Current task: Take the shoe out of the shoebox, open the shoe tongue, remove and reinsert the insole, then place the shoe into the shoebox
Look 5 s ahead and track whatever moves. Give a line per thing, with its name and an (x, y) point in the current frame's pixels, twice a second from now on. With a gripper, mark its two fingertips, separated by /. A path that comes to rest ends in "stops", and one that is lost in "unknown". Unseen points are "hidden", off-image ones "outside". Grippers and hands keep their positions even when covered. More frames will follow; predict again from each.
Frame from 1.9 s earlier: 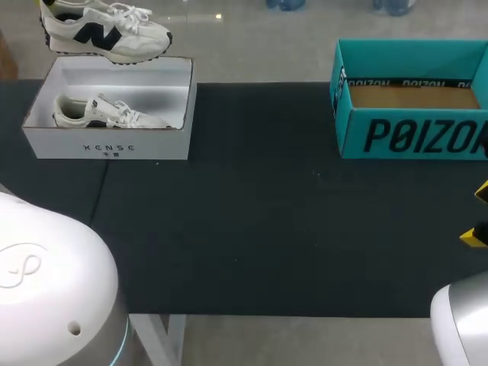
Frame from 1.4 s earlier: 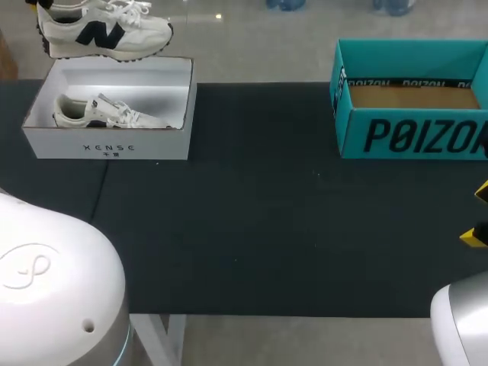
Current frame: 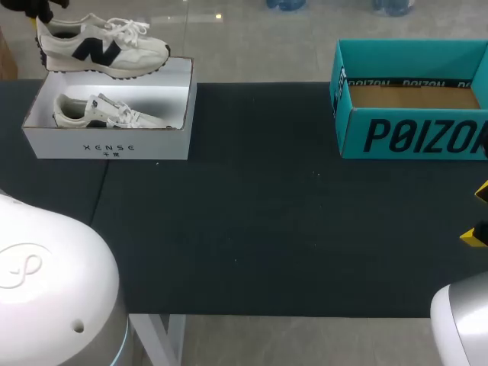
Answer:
white sneaker with black logo: (101, 49) (110, 43) (111, 42) (113, 47) (118, 61) (124, 77) (128, 87) stops
left gripper: (35, 28)/(42, 27) (48, 20)/(54, 20) (50, 18)/(56, 18) (52, 23)/(58, 23) (58, 41)/(64, 41) (65, 59)/(71, 58) (70, 72)/(76, 71) (71, 76)/(79, 76) (65, 66)/(84, 70) (54, 45)/(83, 54) (44, 41)/(79, 52)

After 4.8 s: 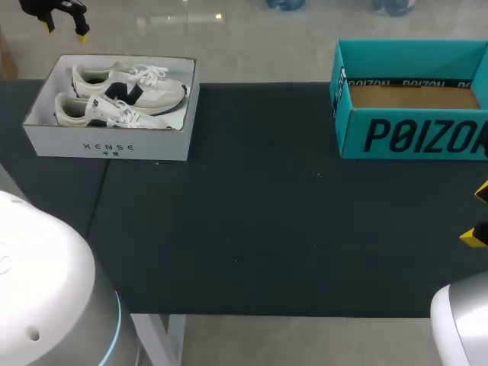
left gripper: (48, 32)/(82, 44) (39, 53)/(75, 63) (30, 75)/(67, 82) (26, 87)/(64, 94) (29, 95)/(68, 103) (35, 109)/(75, 114) (41, 107)/(80, 112) (47, 106)/(82, 111) (53, 105)/(74, 108) (51, 105)/(73, 108) (51, 105)/(70, 108)

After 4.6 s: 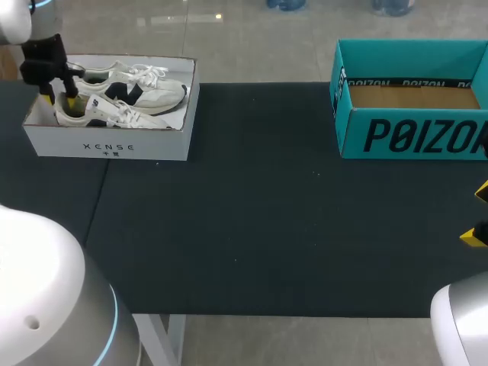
white sneaker with black logo: (111, 120) (111, 120) (114, 118) (112, 113) (103, 91) (92, 65) (92, 48) (120, 66) (148, 85) (180, 109) (214, 142)
left gripper: (51, 104)/(72, 108) (50, 105)/(69, 108) (55, 105)/(63, 106) (51, 101)/(58, 102) (37, 75)/(45, 76) (21, 45)/(30, 46) (17, 24)/(25, 25) (44, 39)/(52, 41) (71, 53)/(79, 56) (101, 71)/(109, 75) (134, 93)/(144, 99)

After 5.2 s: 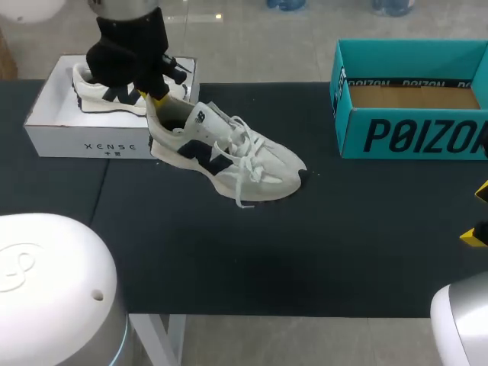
white sneaker with black logo: (224, 153) (225, 149) (228, 148) (247, 147) (265, 151) (267, 155) (269, 156) (271, 164) (278, 189) (284, 215) (287, 228)
left gripper: (146, 100)/(156, 105) (145, 101)/(155, 105) (147, 104)/(157, 108) (158, 120)/(168, 121) (175, 129)/(185, 129) (179, 132)/(189, 132) (182, 133)/(192, 133) (188, 144)/(197, 144) (202, 172)/(211, 172) (216, 201)/(224, 201) (221, 214)/(232, 214)

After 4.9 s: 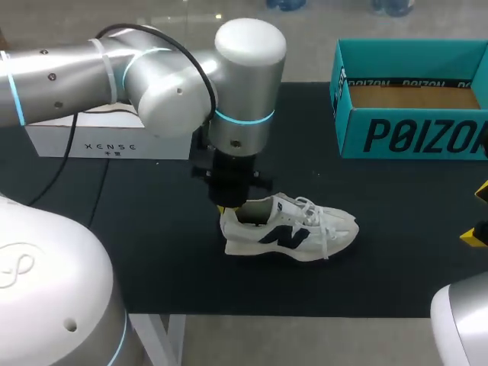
left gripper: (222, 214)/(231, 214) (219, 214)/(235, 215) (217, 213)/(239, 215) (175, 219)/(227, 209) (149, 231)/(196, 210) (142, 239)/(185, 211) (124, 253)/(159, 215) (125, 255)/(155, 214) (154, 271)/(172, 228) (183, 273)/(184, 230) (199, 260)/(200, 219)

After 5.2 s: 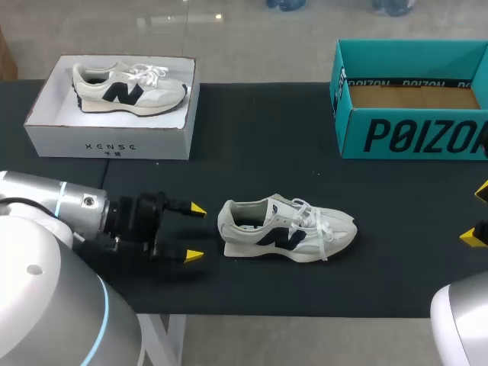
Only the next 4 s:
left gripper: (204, 254)/(207, 213) (215, 248)/(220, 210) (220, 256)/(223, 216) (228, 254)/(230, 213) (235, 253)/(235, 212) stops
right gripper: (460, 237)/(475, 194) (460, 237)/(475, 194) (460, 237)/(475, 194) (460, 237)/(475, 194) (460, 237)/(475, 194) (454, 234)/(471, 192) (441, 228)/(462, 187) (372, 211)/(407, 190) (307, 198)/(345, 181)

